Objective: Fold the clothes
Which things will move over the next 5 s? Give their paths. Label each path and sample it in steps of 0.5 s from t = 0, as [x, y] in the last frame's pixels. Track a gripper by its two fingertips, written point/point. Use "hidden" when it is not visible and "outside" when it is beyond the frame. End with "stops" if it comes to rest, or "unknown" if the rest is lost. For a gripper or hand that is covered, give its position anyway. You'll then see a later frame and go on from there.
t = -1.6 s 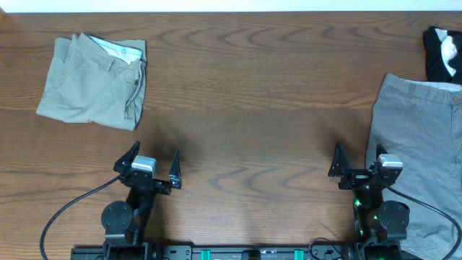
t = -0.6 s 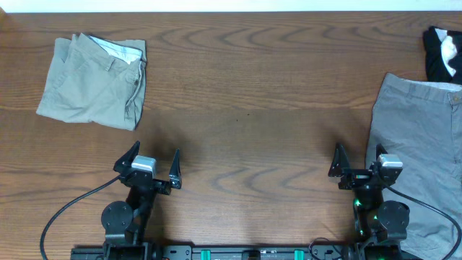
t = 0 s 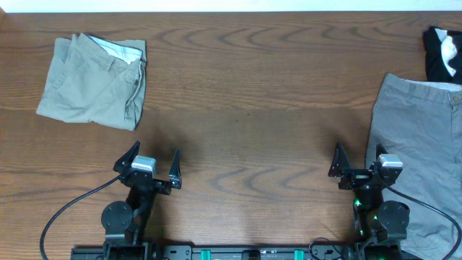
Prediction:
gray shorts: [422, 165] [422, 165] [422, 165] [422, 165] [422, 165] [422, 165] [422, 165] [422, 166] [398, 142] [346, 126] [307, 121]
robot's left gripper: [140, 143]/[178, 152] [140, 144]/[178, 152] [132, 117]/[171, 121] [140, 105]/[177, 104] [143, 105]/[179, 104] [143, 105]/[179, 104] stops
robot's right gripper: [338, 143]/[376, 145] [336, 140]/[372, 138] [335, 120]/[371, 121] [312, 96]/[344, 101] [349, 76]/[381, 88] [375, 66]/[400, 80] [373, 80]/[396, 91] [391, 93]/[391, 93] [392, 47]/[392, 47] [260, 42]/[264, 41] [254, 59]/[282, 56]

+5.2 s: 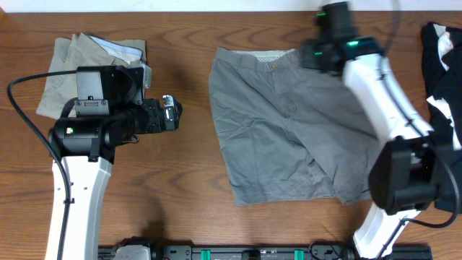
gray shorts: [307, 121] [301, 113] [296, 104] [293, 101] [292, 101] [291, 100] [289, 99] [291, 95] stops
robot's left gripper: [145, 108]/[181, 107] [145, 107]/[181, 106] [145, 107]/[181, 106] [145, 107]/[181, 106] [144, 98]/[181, 98] stops
robot's right gripper: [313, 57]/[314, 57] [348, 90]/[348, 90] [330, 51]/[330, 51] [302, 41]/[303, 42] [350, 22]/[355, 23] [336, 99]/[336, 99] [346, 119]/[346, 119] [352, 86]/[354, 89] [362, 88]/[377, 96] [349, 120]/[359, 126] [368, 135]/[378, 140]

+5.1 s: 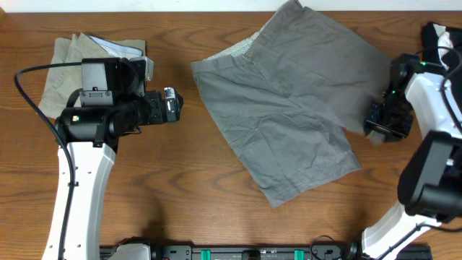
gray shorts: [295, 97] [295, 97] [295, 97] [311, 103] [318, 105] [318, 105] [318, 106] [280, 115] [252, 122] [263, 117] [280, 108]
robot's left gripper: [147, 101]/[182, 100] [147, 101]/[182, 99] [147, 103]/[182, 102] [147, 102]/[182, 101] [174, 93]/[201, 95] [202, 78]/[227, 79] [223, 84]/[229, 85] [177, 114]/[177, 114] [143, 123]/[159, 120] [133, 123]/[162, 119] [144, 122]/[163, 119]
robot's right gripper: [368, 134]/[385, 140] [395, 90]/[395, 90] [394, 95]/[394, 95] [417, 103]/[418, 104] [393, 54]/[396, 55] [347, 75]/[351, 77] [351, 82]/[356, 84] [359, 80]/[367, 83] [334, 112]/[334, 112] [348, 90]/[348, 90] [356, 71]/[360, 73]

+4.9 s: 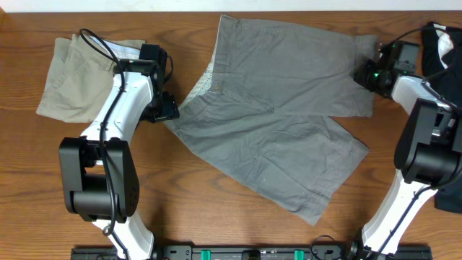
gray shorts: [280, 108] [280, 108] [281, 109] [285, 109] [289, 110] stops
robot's left gripper: [139, 121]/[168, 116] [126, 104]/[157, 97] [120, 119]/[160, 110] [132, 126]/[168, 118] [132, 125]/[169, 117] [138, 131]/[173, 124] [165, 139]/[193, 129] [183, 133]/[193, 127] stops
robot's right gripper: [357, 72]/[359, 74] [390, 53]/[400, 59] [346, 122]/[364, 131] [330, 170]/[331, 170] [364, 155]/[366, 156] [357, 148]/[366, 157] [329, 178]/[342, 187] [326, 192]/[339, 201] [323, 206]/[337, 218] [315, 213]/[332, 228] [321, 212]/[334, 224]

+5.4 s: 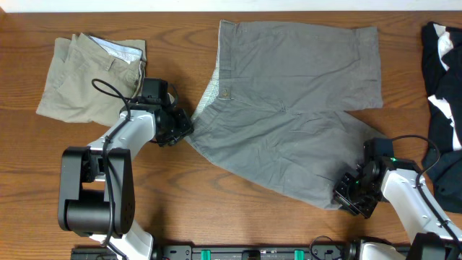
gray shorts: [291, 110] [290, 108] [289, 108] [288, 112] [288, 113] [286, 108] [281, 109] [275, 112] [271, 110] [269, 106] [266, 103]
robot's left gripper: [185, 133]/[193, 128] [186, 129]/[190, 128] [184, 126]/[185, 126] [183, 126]/[184, 126] [183, 126]/[184, 126] [183, 127]/[184, 127] [168, 135]/[169, 135] [170, 164]/[171, 164] [179, 150]/[180, 150] [177, 116]/[178, 115] [160, 110]/[178, 109]
robot's right gripper: [334, 202]/[338, 206] [337, 197]/[337, 197] [334, 176]/[346, 184] [323, 210]/[334, 220] [326, 217]/[328, 219] [332, 197]/[332, 197] [358, 149]/[358, 149] [384, 117]/[384, 117] [382, 84]/[382, 84] [341, 39]/[341, 39] [318, 43]/[322, 49]

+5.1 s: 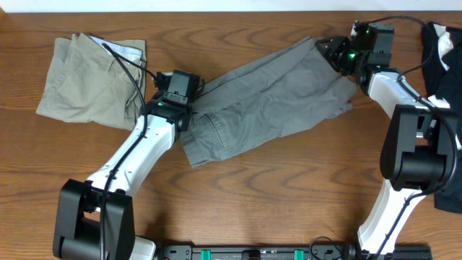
gray shorts: [266, 102] [266, 102] [266, 102] [290, 121] [290, 121] [289, 117] [289, 116] [289, 116] [293, 119] stops
robot's left gripper: [154, 110]/[179, 108] [177, 109]/[182, 109] [187, 124]/[200, 125] [187, 124]/[204, 126] [204, 119]/[209, 120] [206, 121]/[210, 122] [200, 120]/[216, 122] [204, 134]/[212, 134] [193, 138]/[195, 138] [198, 144]/[211, 140] [204, 148]/[211, 147]
robot's right gripper: [317, 42]/[323, 49] [326, 79]/[331, 81] [324, 102]/[324, 102] [350, 129]/[350, 129] [322, 102]/[322, 102] [294, 74]/[294, 74] [294, 83]/[294, 83] [312, 127]/[314, 128] [332, 149]/[333, 149] [317, 146]/[322, 148] [329, 135]/[335, 137]

